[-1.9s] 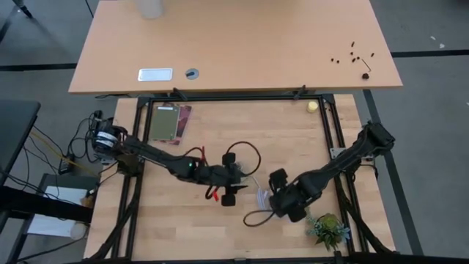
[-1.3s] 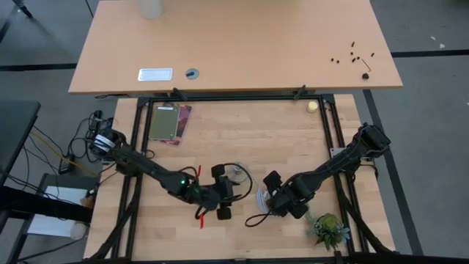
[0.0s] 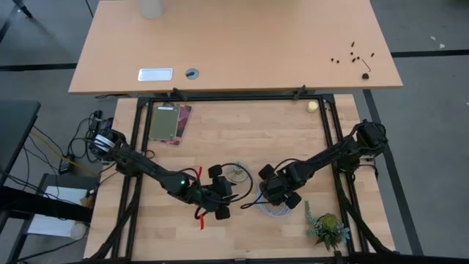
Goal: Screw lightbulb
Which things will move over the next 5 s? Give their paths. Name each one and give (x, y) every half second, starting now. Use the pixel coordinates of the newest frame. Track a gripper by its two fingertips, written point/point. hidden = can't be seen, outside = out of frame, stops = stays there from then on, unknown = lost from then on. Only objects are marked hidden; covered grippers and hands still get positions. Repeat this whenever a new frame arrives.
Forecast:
white light bulb: hidden hidden hidden hidden hidden hidden (276, 143) (270, 142) (259, 138) (258, 139) (261, 142)
robot's left gripper: (236, 184)/(238, 193) (240, 177)/(242, 186) (244, 176)/(244, 185) (244, 170)/(244, 178) (234, 177)/(234, 185) (233, 167)/(235, 176) (240, 151)/(241, 159) (241, 147)/(243, 155) (241, 146)/(242, 155) (232, 148)/(233, 156) (224, 145)/(225, 154)
robot's right gripper: (276, 194)/(269, 186) (267, 185)/(263, 179) (257, 183)/(254, 176) (257, 184)/(254, 176) (255, 162)/(254, 154) (259, 147)/(261, 140) (264, 144)/(267, 139) (260, 142)/(264, 134) (254, 141)/(257, 132) (252, 147)/(257, 137) (256, 147)/(262, 138)

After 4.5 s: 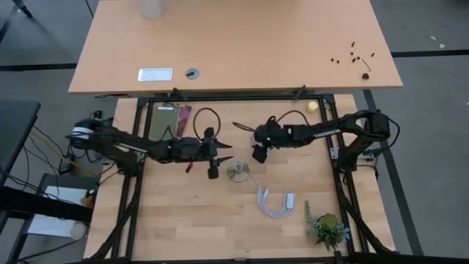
white light bulb: (258, 139) (261, 142) (260, 145) (260, 147) (260, 153) (261, 153) (261, 150) (260, 154) (256, 154) (255, 155) hidden
robot's left gripper: (232, 148)/(233, 156) (224, 145)/(225, 154) (223, 147)/(224, 155) (223, 147)/(224, 156) (223, 149)/(223, 158) (222, 151)/(222, 159) (221, 152)/(221, 160) (221, 153)/(222, 162) (222, 154)/(222, 162) (224, 161)/(224, 169) (225, 161)/(225, 169)
robot's right gripper: (252, 147)/(257, 137) (256, 147)/(262, 138) (255, 148)/(260, 138) (253, 151)/(257, 140) (256, 162)/(257, 147) (258, 161)/(259, 145) (261, 158)/(264, 142) (255, 161)/(258, 146) (255, 159)/(256, 149) (255, 163)/(256, 151) (254, 163)/(254, 150)

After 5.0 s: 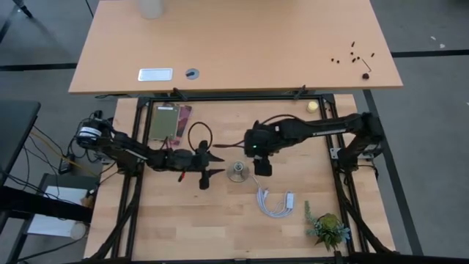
robot's left gripper: (225, 161)/(225, 169) (228, 166)/(229, 173) (233, 165)/(233, 173) (238, 165)/(238, 173) (228, 164)/(229, 172) (225, 167)/(226, 175) (221, 167)/(223, 175) (228, 163)/(230, 172) (229, 166)/(231, 175) stops
robot's right gripper: (254, 163)/(254, 150) (246, 171)/(245, 158) (242, 169)/(242, 156) (238, 169)/(238, 157) (235, 172)/(234, 158) (236, 169)/(234, 156) (238, 172)/(236, 159) (237, 172)/(237, 158) (240, 168)/(239, 152) (243, 168)/(240, 152) (245, 171)/(236, 157)

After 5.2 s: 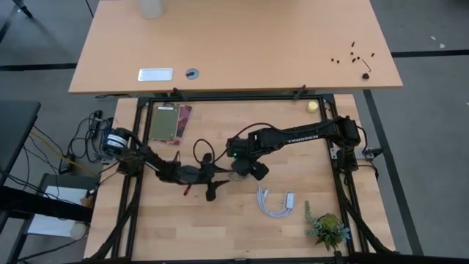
round metal lamp socket base with white cord: (238, 171) (239, 171) (239, 170) (241, 169) (244, 167) (246, 165) stops
robot's left gripper: (229, 172)/(230, 180) (231, 169)/(232, 178) (234, 165)/(236, 174) (234, 162)/(236, 171) (239, 152)/(242, 160) (242, 160)/(244, 168) (243, 161)/(245, 170) (249, 158)/(252, 169) (250, 156)/(253, 164) stops
robot's right gripper: (245, 170)/(235, 159) (245, 169)/(236, 159) (245, 169)/(237, 159) (249, 166)/(241, 154) (253, 166)/(247, 154) (255, 163)/(249, 151) (255, 163)/(249, 151) (254, 163)/(249, 152) (252, 162)/(248, 150) stops

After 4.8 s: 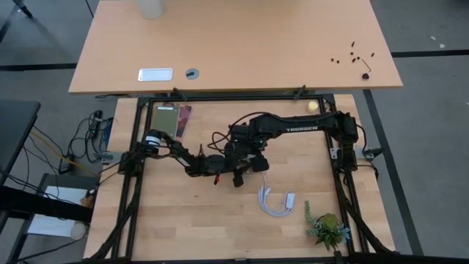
robot's right gripper: (253, 162)/(249, 150) (251, 167)/(248, 155) (249, 167)/(246, 156) (245, 164)/(249, 153) (246, 162)/(253, 151) (245, 161)/(249, 146) (251, 163)/(243, 149) (245, 166)/(239, 151) (260, 162)/(251, 146) (262, 165)/(253, 150) (259, 166)/(251, 152)

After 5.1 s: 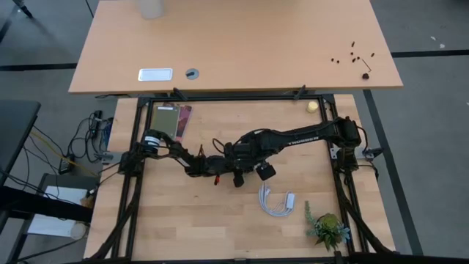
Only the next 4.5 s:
robot's right gripper: (258, 166)/(250, 152) (254, 164)/(248, 153) (251, 161)/(246, 151) (252, 165)/(247, 154) (252, 164)/(248, 153) (250, 163)/(250, 151) (245, 162)/(253, 153) (243, 163)/(253, 152) (242, 160)/(251, 147) (246, 163)/(249, 148)

